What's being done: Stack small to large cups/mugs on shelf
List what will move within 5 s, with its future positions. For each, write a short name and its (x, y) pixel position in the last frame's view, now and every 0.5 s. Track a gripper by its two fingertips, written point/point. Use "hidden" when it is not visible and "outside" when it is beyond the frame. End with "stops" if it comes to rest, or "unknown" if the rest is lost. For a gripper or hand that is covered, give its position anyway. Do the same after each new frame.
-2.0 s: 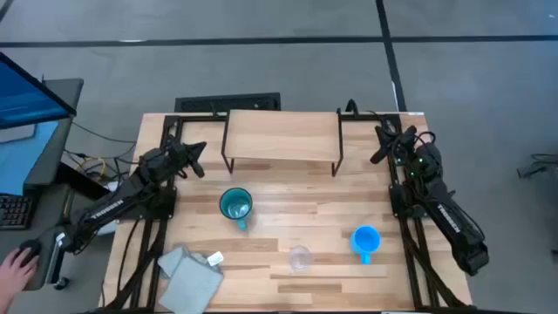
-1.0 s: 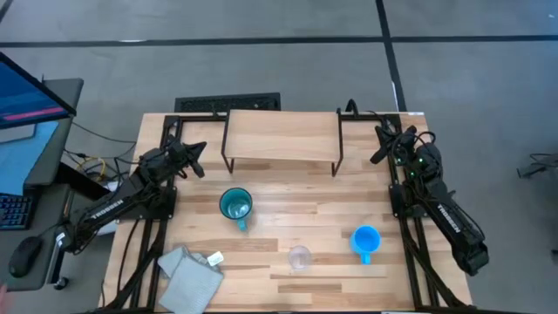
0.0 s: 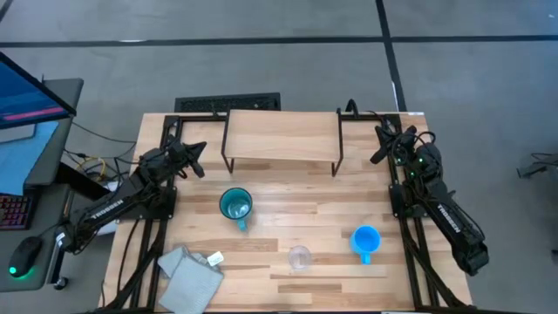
robot's right gripper: (374, 127)/(376, 126) (374, 127)/(376, 126) (374, 127)/(376, 126) (375, 127)/(376, 126) (375, 127)/(376, 126) (374, 127)/(376, 126) (375, 127)/(376, 126) (378, 126)/(379, 125) (381, 120)/(382, 119) (353, 136)/(353, 134) (331, 152)/(331, 150)

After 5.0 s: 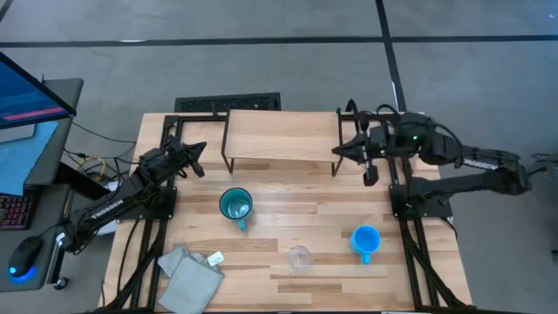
robot's left gripper: (207, 143)/(207, 143) (207, 143)/(207, 143) (207, 144)/(207, 144) (207, 144)/(207, 144) (207, 143)/(207, 143) (201, 135)/(201, 135) (200, 138)/(201, 143) (218, 150)/(219, 156) (226, 167)/(226, 172) (239, 177)/(239, 182) (240, 184)/(241, 189)
robot's right gripper: (331, 152)/(331, 150) (310, 165)/(311, 164) (297, 168)/(297, 166) (303, 160)/(304, 154) (302, 161)/(303, 153) (304, 161)/(305, 154) (317, 155)/(319, 148) (326, 152)/(327, 145) (326, 144)/(329, 138) stops

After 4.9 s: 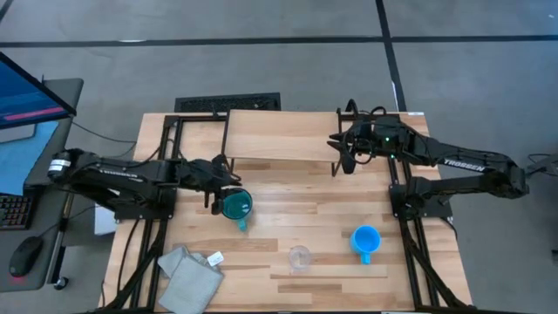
robot's left gripper: (242, 185)/(242, 190) (239, 181)/(239, 186) (241, 184)/(242, 189) (241, 184)/(242, 189) (240, 181)/(242, 193) (241, 187)/(242, 199) (229, 193)/(231, 204) (222, 192)/(227, 200) (225, 194)/(228, 201) (229, 184)/(232, 192) (219, 192)/(223, 199)

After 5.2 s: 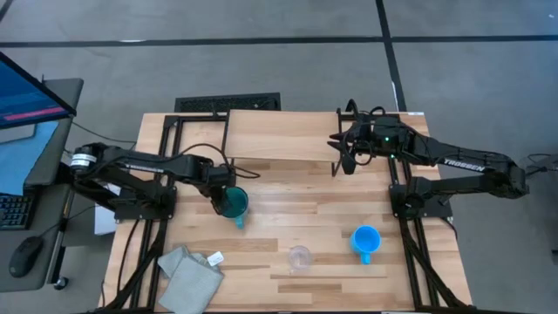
teal mug: (234, 205) (232, 207) (235, 195) (240, 162) (244, 138) (247, 129) stops
robot's left gripper: (220, 192)/(224, 199) (225, 198)/(225, 199) (236, 186)/(236, 187) (237, 144)/(237, 145) (242, 119)/(243, 119) (242, 118)/(242, 118) (242, 116)/(243, 117) (243, 116)/(244, 117) (242, 114)/(243, 116) stops

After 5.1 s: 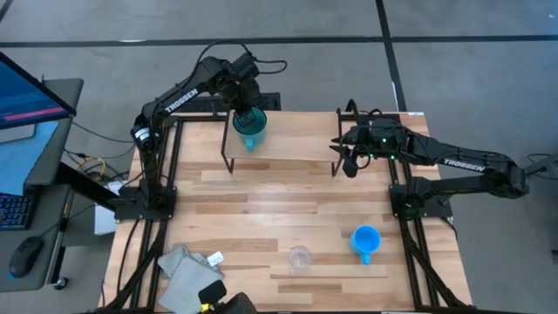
robot's left gripper: (242, 111)/(245, 116) (239, 99)/(242, 105) (225, 95)/(228, 101) (224, 114)/(227, 119) (220, 149)/(221, 154) (224, 161)/(225, 166) (224, 163)/(225, 168) (224, 163)/(225, 168) (224, 163)/(225, 168) (224, 167)/(224, 172) (219, 173)/(220, 179)
robot's right gripper: (329, 147)/(331, 140) (329, 147)/(331, 140) (329, 151)/(330, 144) (329, 152)/(330, 145) (332, 161)/(333, 155) (339, 165)/(340, 161) (341, 153)/(343, 151) (338, 163)/(340, 161) (338, 158)/(339, 156) (329, 172)/(329, 169) (357, 195)/(357, 193)

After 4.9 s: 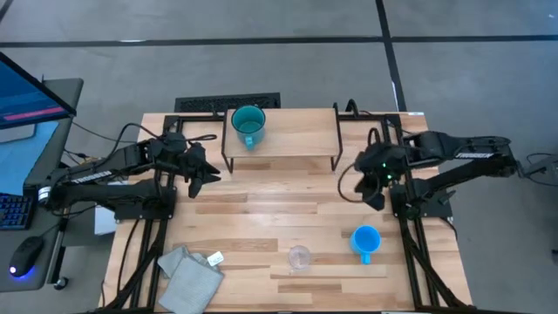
bright blue mug: (365, 242) (365, 242) (365, 242) (365, 242) (365, 242) (365, 242) (364, 242) (364, 242) (360, 221) (339, 180) (317, 152)
robot's right gripper: (355, 193)/(356, 190) (357, 203)/(358, 201) (358, 215)/(359, 209) (363, 226)/(361, 214) (366, 235)/(363, 223) (364, 236)/(362, 225) (362, 234)/(361, 225) (362, 230)/(362, 229) (362, 207)/(362, 206) (339, 163)/(339, 163) (312, 130)/(312, 130)

